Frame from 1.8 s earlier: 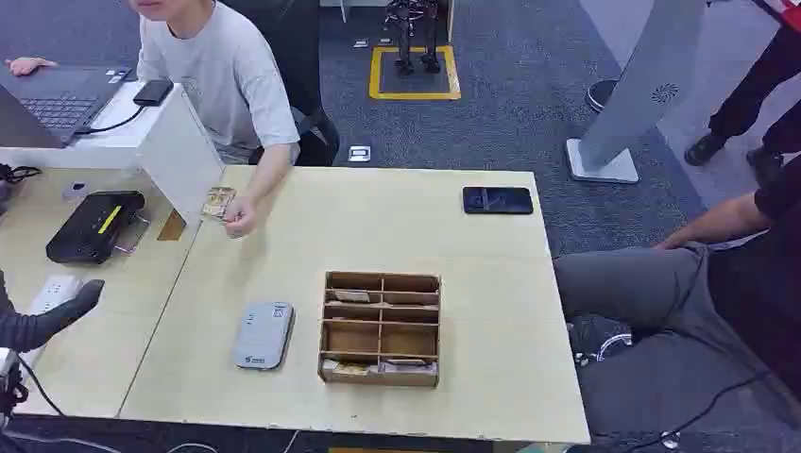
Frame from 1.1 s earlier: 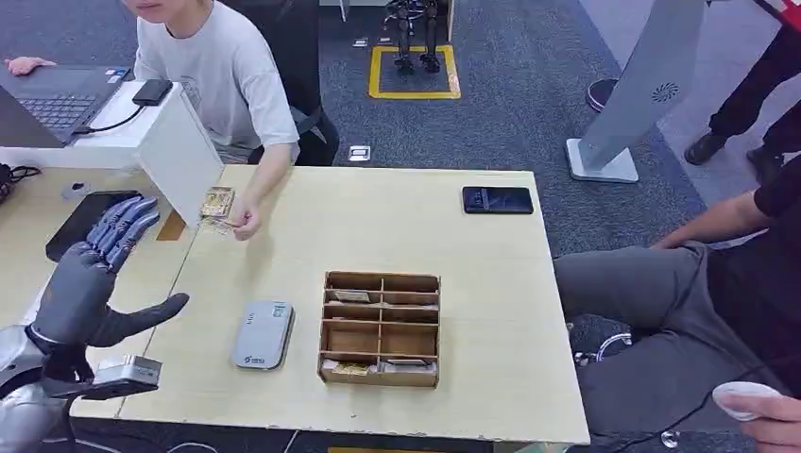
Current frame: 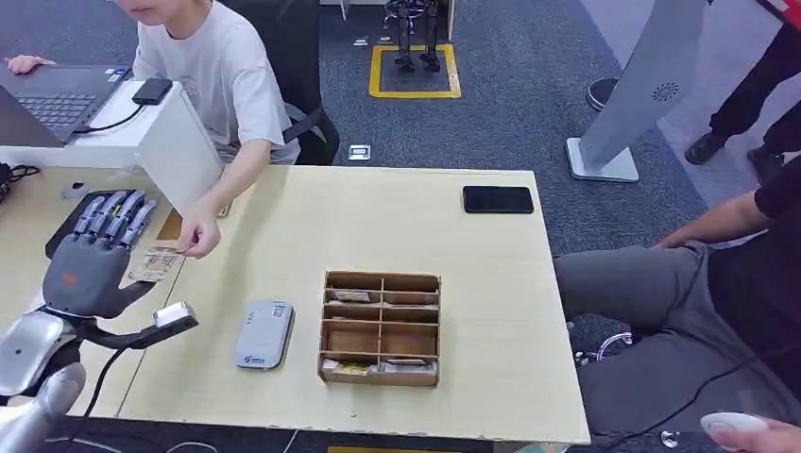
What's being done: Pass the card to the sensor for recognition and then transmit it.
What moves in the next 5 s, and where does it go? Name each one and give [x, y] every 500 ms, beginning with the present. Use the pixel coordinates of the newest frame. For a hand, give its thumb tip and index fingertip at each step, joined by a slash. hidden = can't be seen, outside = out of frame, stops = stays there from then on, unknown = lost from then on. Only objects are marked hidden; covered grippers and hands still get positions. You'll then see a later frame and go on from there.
tan printed card: [155, 263] [150, 264] [141, 252] [140, 250] [181, 268] [218, 287] [232, 308] [243, 294] [241, 282] [241, 288] [243, 297]
white handheld controller: [736, 430] [742, 434] [757, 428] [777, 405] [761, 400] [738, 393] [699, 382] [672, 382] [654, 392] [652, 396] [654, 399]
robot hand: [154, 282]/[155, 203] [154, 283]/[156, 210] [149, 257]/[148, 244] [149, 255]/[146, 243] [184, 269]/[176, 253] [216, 285]/[204, 265] [230, 303]/[219, 284] [240, 290]/[230, 274] [239, 279]/[228, 264] [238, 285]/[227, 270] [238, 295]/[228, 280]
white-shirted person's right hand (image side): [179, 249]/[186, 254] [173, 250]/[180, 254] [170, 253]/[174, 265] [227, 216]/[233, 223] stops
black-shirted operator's hand: [732, 445]/[710, 430] [741, 448]/[723, 439] [752, 442]/[735, 424] [750, 404]/[780, 385] [729, 398]/[760, 381] [705, 391]/[734, 375] [669, 383]/[694, 365] [644, 385]/[666, 365] [629, 396]/[648, 375] [629, 402]/[646, 380] [632, 405]/[648, 384]

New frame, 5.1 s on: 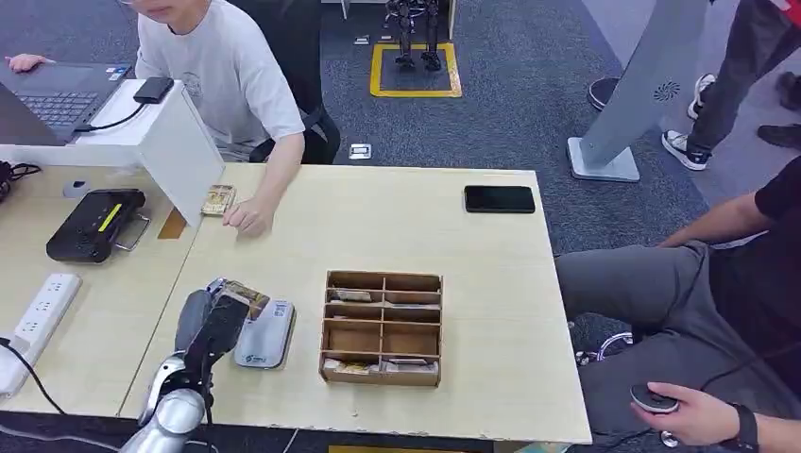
tan printed card: [243, 299] [250, 315] [256, 323] [255, 327] [251, 327] [249, 328] [223, 282] [160, 168] [130, 125] [124, 130] [118, 135]
white handheld controller: [655, 399] [645, 403] [640, 421] [644, 432] [678, 402] [736, 362] [788, 328] [775, 328] [758, 329] [738, 331] [718, 333]
robot hand: [238, 297]/[228, 282] [245, 313]/[235, 298] [250, 320]/[241, 304] [250, 324]/[242, 309] [249, 326]/[242, 310] [248, 327]/[243, 310] [221, 280]/[212, 264] [154, 165]/[137, 149] [125, 122]/[105, 106] [120, 128]/[103, 112] [116, 134]/[101, 118]
white-shirted person's right hand (image side): [224, 218]/[229, 225] [223, 218]/[229, 225] [223, 218]/[229, 225] [223, 218]/[229, 226] [224, 219]/[231, 227] [225, 220]/[232, 228] [227, 216]/[234, 223] [233, 205]/[238, 212] [216, 187]/[218, 196] [183, 166]/[181, 177] [151, 144]/[144, 158]
black-shirted operator's hand: [632, 405]/[648, 384] [625, 408]/[638, 388] [624, 430]/[633, 407] [627, 440]/[637, 417] [650, 401]/[678, 386] [708, 363]/[735, 349] [767, 340]/[777, 321] [750, 340]/[761, 322] [732, 342]/[740, 324] [714, 346]/[716, 326] [696, 349]/[692, 327]

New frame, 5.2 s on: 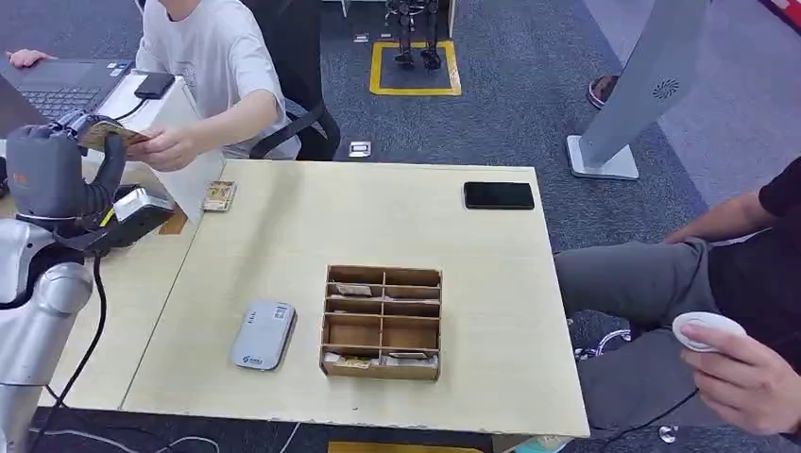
tan printed card: [115, 136] [128, 146] [130, 148] [164, 168] [198, 189] [212, 183] [216, 181] [220, 191] stops
white handheld controller: [710, 334] [738, 338] [752, 362] hidden hidden hidden [770, 293] [746, 297] [750, 299] [741, 298] [723, 298]
robot hand: [114, 136]/[100, 120] [128, 146]/[114, 130] [130, 149]/[116, 131] [161, 181]/[136, 130] [192, 214]/[155, 129] [234, 323]/[227, 235] [235, 330]/[229, 243] [247, 339]/[244, 254] [306, 385]/[321, 311] [326, 406]/[345, 332] [333, 410]/[353, 336]
white-shirted person's right hand (image side): [138, 135]/[129, 150] [141, 159]/[153, 166] [143, 161]/[154, 169] [178, 173]/[184, 184] [213, 185]/[214, 199] [214, 191]/[206, 203] [204, 190]/[203, 205] [205, 202]/[204, 213] stops
black-shirted operator's hand: [688, 350]/[682, 328] [713, 350]/[707, 332] [728, 374]/[723, 359] outside outside outside [757, 298]/[741, 284] [734, 302]/[718, 291] [738, 305]/[722, 292] [729, 303]/[714, 291] [713, 303]/[698, 291]

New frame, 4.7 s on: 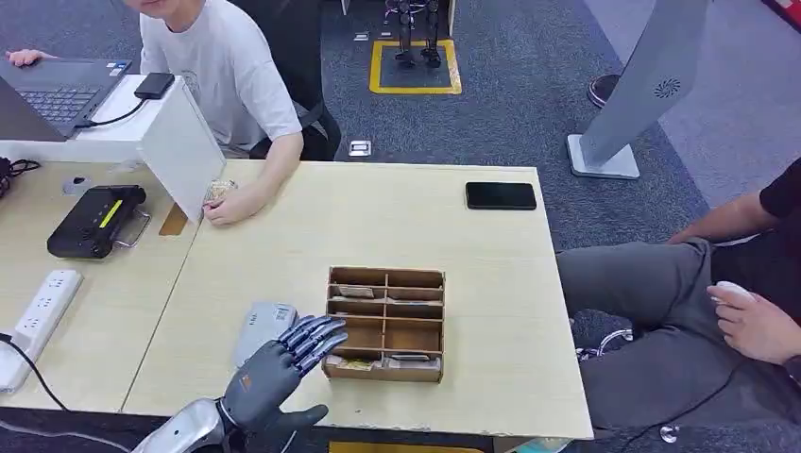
white handheld controller: [735, 297] [716, 298] [703, 303] [699, 309] [698, 311] [702, 309] [710, 303] [713, 300] [713, 298] stops
robot hand: [328, 409]/[348, 335] [336, 410]/[356, 336] [341, 410]/[359, 335] [342, 409]/[360, 334] [341, 405]/[359, 331] [334, 396]/[353, 329] [330, 392]/[350, 329] [330, 394]/[351, 331] [329, 394]/[352, 333] [331, 396]/[354, 335] [335, 398]/[359, 337]
white-shirted person's right hand (image side): [206, 204]/[205, 214] [206, 204]/[205, 214] [206, 204]/[205, 214] [206, 204]/[205, 214] [206, 204]/[205, 214] [207, 203]/[204, 214] [247, 208]/[247, 219] [268, 208]/[268, 222] [259, 211]/[261, 224] [277, 234]/[284, 240] [312, 258]/[320, 262]
black-shirted operator's hand: [723, 302]/[708, 289] [706, 304]/[691, 292] [694, 309]/[679, 297] [690, 315]/[675, 305] [690, 317]/[675, 307] [693, 315]/[680, 305] [700, 310]/[687, 300] [703, 307]/[690, 297] [703, 304]/[690, 294] stops

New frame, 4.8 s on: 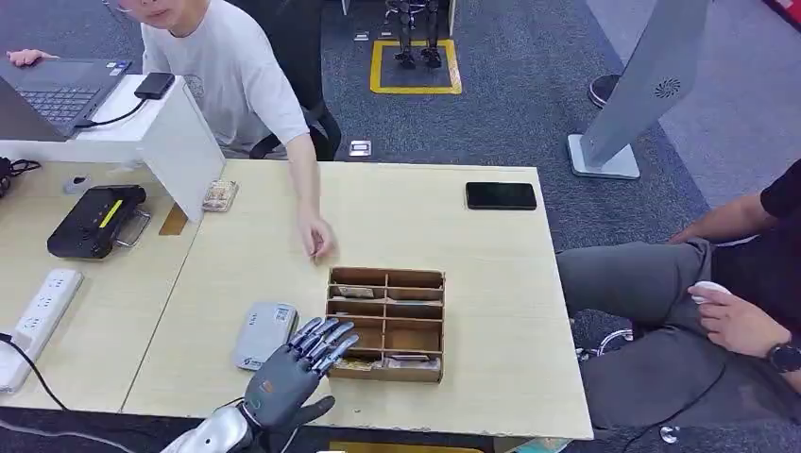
gold printed card: [354, 365] [351, 365] [348, 365] [344, 365] [344, 365] [344, 365] [344, 365] [344, 365] [344, 365] [344, 365] [329, 337]
white handheld controller: [711, 294] [706, 293] [702, 292] [697, 292] [695, 296] [693, 300] stops
robot hand: [334, 399]/[358, 338] [337, 397]/[361, 335] [340, 394]/[365, 332] [343, 392]/[368, 329] [345, 391]/[369, 328] [346, 391]/[369, 327] [345, 390]/[368, 327] [344, 390]/[367, 327] [341, 391]/[365, 327] [340, 386]/[361, 335] [326, 347]/[337, 317]
white-shirted person's right hand (image side): [312, 254]/[318, 259] [312, 264]/[324, 265] [313, 273]/[330, 272] [314, 283]/[335, 278] [287, 262]/[310, 265] [261, 242]/[285, 252] [249, 241]/[271, 253] [241, 246]/[259, 258] stops
black-shirted operator's hand: [702, 300]/[688, 289] [698, 300]/[684, 288] [693, 299]/[680, 287] [688, 298]/[676, 287] [686, 302]/[674, 291] [684, 306]/[671, 295] [682, 308]/[670, 297] stops

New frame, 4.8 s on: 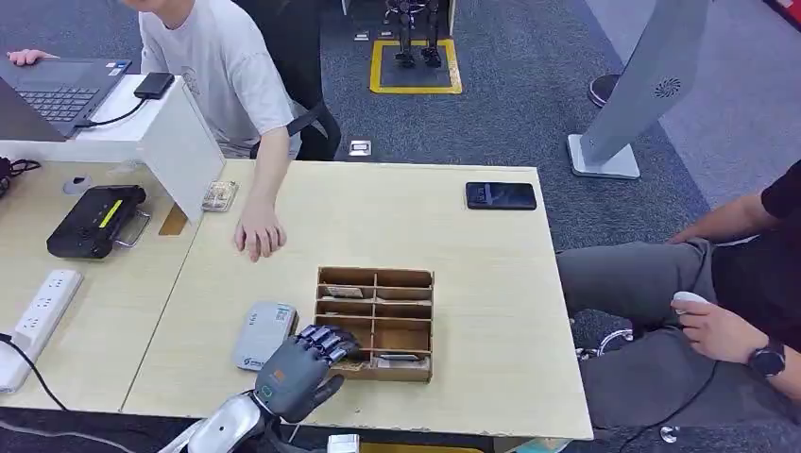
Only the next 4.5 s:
gold printed card: [344, 365] [306, 295] [268, 224] [230, 154] [177, 87] [135, 34] [169, 95] [194, 145] [208, 155] [221, 156]
white handheld controller: [692, 305] hidden hidden hidden hidden [705, 314] [703, 318] [706, 318] hidden hidden
robot hand: [342, 378]/[357, 347] [302, 300]/[307, 272] [262, 223]/[257, 197] [222, 145]/[208, 123] [156, 71]/[140, 56] [103, 11]/[84, 2] [165, 101]/[160, 76] [195, 145]/[198, 126] [200, 170]/[201, 129] [201, 195]/[199, 123]
white-shirted person's right hand (image side): [239, 248]/[254, 260] [239, 248]/[254, 260] [238, 248]/[253, 259] [238, 248]/[253, 259] [234, 201]/[238, 215] [227, 149]/[222, 164] [185, 92]/[179, 125] [204, 139]/[197, 162] [219, 152]/[212, 170] [229, 149]/[222, 167]
black-shirted operator's hand: [683, 313]/[672, 303] outside outside outside outside [694, 329]/[679, 317] [691, 333]/[676, 320] [695, 333]/[680, 319] outside outside

